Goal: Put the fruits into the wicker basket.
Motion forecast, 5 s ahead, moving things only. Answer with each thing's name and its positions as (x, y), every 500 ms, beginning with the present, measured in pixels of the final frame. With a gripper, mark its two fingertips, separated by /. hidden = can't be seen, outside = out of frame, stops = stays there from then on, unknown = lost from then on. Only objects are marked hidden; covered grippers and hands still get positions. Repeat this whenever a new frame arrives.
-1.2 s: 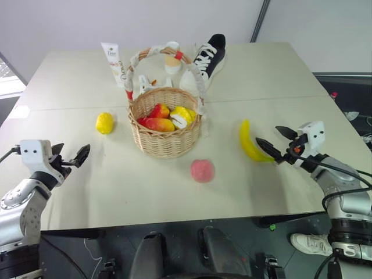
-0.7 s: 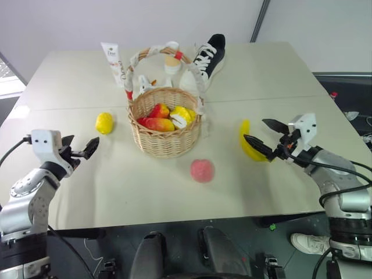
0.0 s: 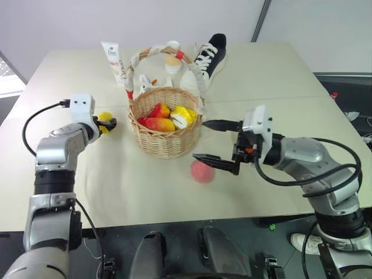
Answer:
yellow lemon: (105, 123) (99, 115) (112, 105) (137, 116) (162, 128) (168, 129) (175, 126) stops
pink peach: (202, 171) (202, 171) (202, 171) (202, 171) (202, 171) (193, 147) (176, 104) (168, 108) (160, 112) stops
yellow banana: hidden hidden hidden hidden (252, 144) (252, 144) (251, 144) (249, 143) (247, 142) (228, 136) (181, 113)
wicker basket with handle: (166, 109) (166, 109) (164, 109) (158, 111) (152, 113) (163, 108) stops
left gripper: (97, 118)/(116, 120) (92, 111)/(111, 115) (107, 101)/(126, 111) (125, 119)/(141, 135) (144, 137)/(156, 159) (135, 134)/(148, 156) (126, 133)/(142, 153) (150, 132)/(164, 155) (173, 131)/(186, 158) (158, 132)/(171, 156) (132, 130)/(149, 149)
right gripper: (192, 155)/(202, 123) (191, 159)/(200, 127) (195, 161)/(204, 131) (195, 171)/(203, 144) (195, 181)/(202, 157) (185, 159)/(194, 136) (174, 118)/(187, 99) (200, 131)/(215, 115) (227, 144)/(243, 131) (224, 144)/(230, 135) (184, 129)/(189, 118)

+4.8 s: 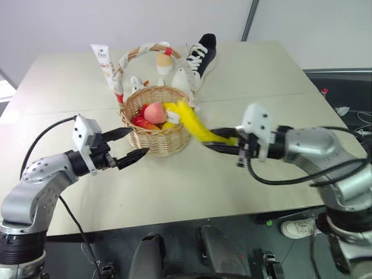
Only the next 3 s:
yellow lemon: (172, 127) (172, 127) (172, 127) (172, 127) (201, 123) (273, 108) hidden
pink peach: (158, 113) (158, 113) (158, 113) (158, 113) (190, 107) (269, 90) (276, 94)
yellow banana: (200, 126) (153, 94) hidden hidden hidden hidden hidden
wicker basket with handle: (161, 106) (161, 106) (161, 106) (161, 106) (194, 100) (276, 86) (284, 88)
left gripper: (133, 129)/(149, 149) (130, 131)/(148, 151) (133, 127)/(152, 146) (137, 124)/(156, 142) (141, 123)/(161, 141) (147, 118)/(165, 135) (137, 121)/(155, 135)
right gripper: (204, 144)/(208, 131) (153, 106)/(162, 98) (168, 102)/(178, 95) (183, 98)/(194, 92) (221, 95)/(229, 91) (294, 102)/(304, 95) (302, 99)/(318, 105)

